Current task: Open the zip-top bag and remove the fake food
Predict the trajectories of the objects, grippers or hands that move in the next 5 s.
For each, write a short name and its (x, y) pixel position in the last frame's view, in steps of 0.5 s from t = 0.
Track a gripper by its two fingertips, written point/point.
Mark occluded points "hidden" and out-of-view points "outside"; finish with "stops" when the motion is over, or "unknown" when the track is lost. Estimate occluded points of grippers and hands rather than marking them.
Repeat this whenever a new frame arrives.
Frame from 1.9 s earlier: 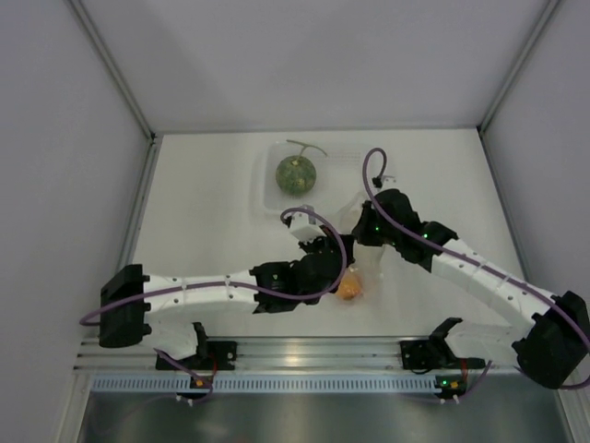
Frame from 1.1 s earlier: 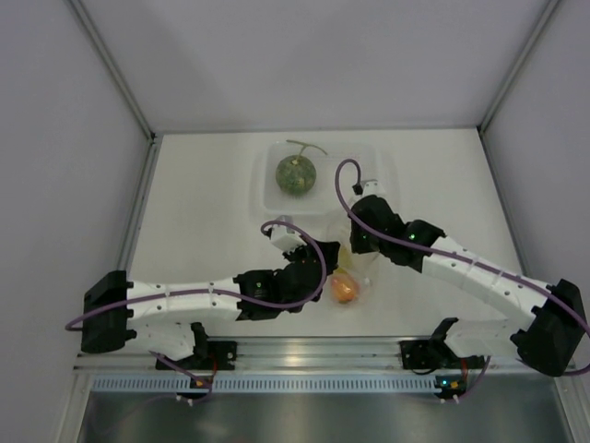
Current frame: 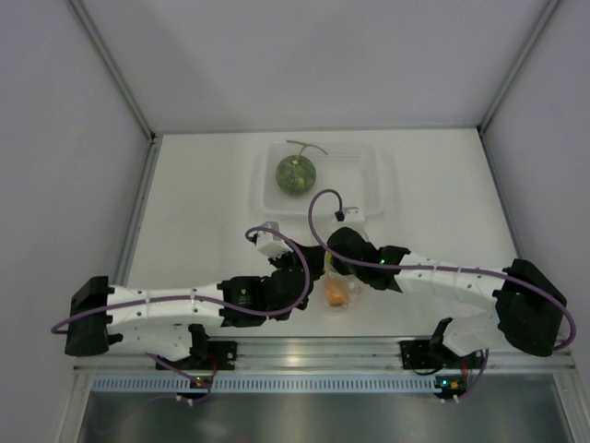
clear zip-top bag: (339, 266) (341, 267) (339, 266) (338, 265) (340, 263) (343, 259) (343, 259) (340, 256) (335, 255) (326, 258) (316, 261)
yellow fake starfruit: (334, 261) (335, 262) (334, 262) (334, 261) (336, 257) (336, 254) (327, 246) (328, 237) (351, 190) (356, 170) (352, 168)
orange fake peach: (336, 292) (338, 292) (338, 291) (338, 289) (346, 286) (359, 279) (362, 277) (356, 278) (351, 283) (337, 286) (320, 288)
robot's left gripper: (322, 247)/(322, 247) (322, 250)/(322, 250) (322, 253)/(322, 253) (319, 257)/(319, 257) (318, 256)/(318, 256) (308, 252)/(308, 252) (310, 253)/(310, 253) (310, 252)/(310, 252) (306, 254)/(306, 254) (296, 251)/(296, 251) (290, 250)/(290, 250)
robot's right gripper: (332, 260)/(333, 260) (330, 258)/(342, 255) (324, 256)/(343, 252) (324, 260)/(342, 257) (325, 251)/(344, 247) (325, 251)/(344, 245) (310, 246)/(329, 236) (318, 237)/(335, 227) (327, 195)/(346, 190) (356, 159)/(376, 160) (341, 165)/(359, 164)

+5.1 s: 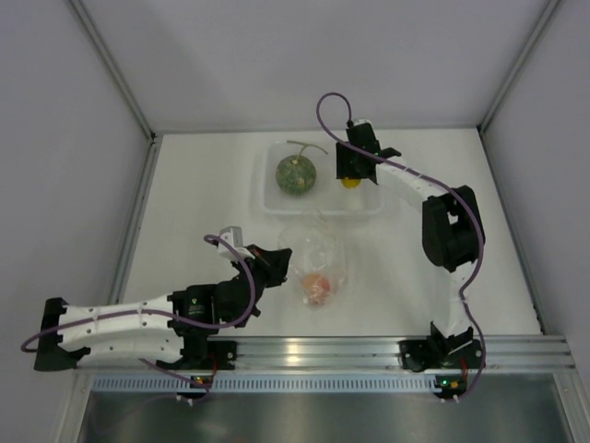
clear zip-top bag: (314, 260) (311, 260) (313, 261) (323, 259) (331, 260) (330, 266) (329, 273) (341, 269) (356, 271) stops
yellow fake starfruit: (350, 175) (354, 184) stops
orange fake peach: (315, 288) (309, 288) (309, 290) (311, 290) (320, 286) (314, 294) (314, 294) (338, 277) (361, 275) stops
robot's left gripper: (288, 249)/(288, 249) (287, 249)/(287, 249) (292, 252)/(292, 252) (303, 244)/(303, 244) (327, 243)/(327, 243) (332, 243)/(332, 243) (326, 251)/(326, 251) (333, 235)/(333, 235) (338, 249)/(338, 249) (334, 253)/(334, 253) (332, 254)/(332, 254)
robot's right gripper: (341, 174)/(358, 173) (335, 175)/(364, 173) (356, 161)/(388, 163) (356, 193)/(368, 193) (337, 231)/(343, 229) (329, 256)/(337, 255) (324, 268)/(333, 267) (351, 251)/(363, 249) (348, 257)/(369, 253) (345, 261)/(368, 256) (346, 281)/(373, 274)

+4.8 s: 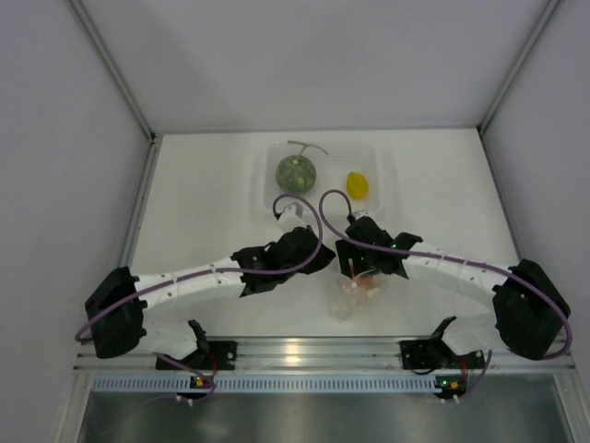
clear zip-top bag: (356, 276) (357, 275) (359, 271) (355, 262) (345, 259) (335, 270) (332, 278) (339, 276) (346, 275) (342, 272) (334, 266)
orange fake peach: (363, 279) (363, 274) (361, 260) (350, 249) (330, 247) (329, 257) (333, 259) (342, 252) (349, 247) (343, 229) (357, 185)
robot's left gripper: (332, 254)/(332, 254) (331, 253)/(331, 253) (332, 254)/(332, 254) (328, 249)/(328, 249) (317, 252)/(317, 252) (309, 248)/(309, 248) (312, 243)/(312, 243) (327, 241)/(327, 241) (307, 252)/(307, 252) stops
robot's right gripper: (344, 273)/(370, 267) (348, 280)/(372, 274) (341, 261)/(366, 255) (333, 247)/(360, 240) (326, 246)/(353, 238) (324, 253)/(350, 244) (318, 264)/(341, 249) (328, 253)/(353, 240) (333, 244)/(360, 235) (327, 237)/(351, 228) (340, 185)/(366, 184)

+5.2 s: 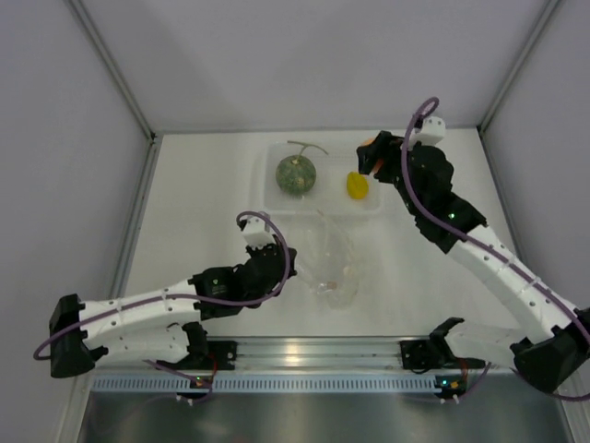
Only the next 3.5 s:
clear zip-top bag: (328, 261) (293, 251) (262, 243) (264, 238) (263, 269) (267, 269) stops
orange fake peach: (372, 154) (361, 170) (332, 199) (320, 201) stops
robot's left gripper: (293, 250)/(293, 250) (267, 243)/(267, 243) (244, 234)/(244, 234) (264, 235)/(264, 235) (272, 246)/(298, 253) (233, 228)/(270, 226) (168, 228)/(204, 221) (164, 229)/(202, 222)
robot's right gripper: (361, 149)/(388, 153) (349, 172)/(373, 173) (337, 177)/(366, 176) (388, 177)/(425, 181) (439, 199)/(480, 208) (449, 215)/(492, 223) (468, 232)/(514, 238) (466, 235)/(512, 240)

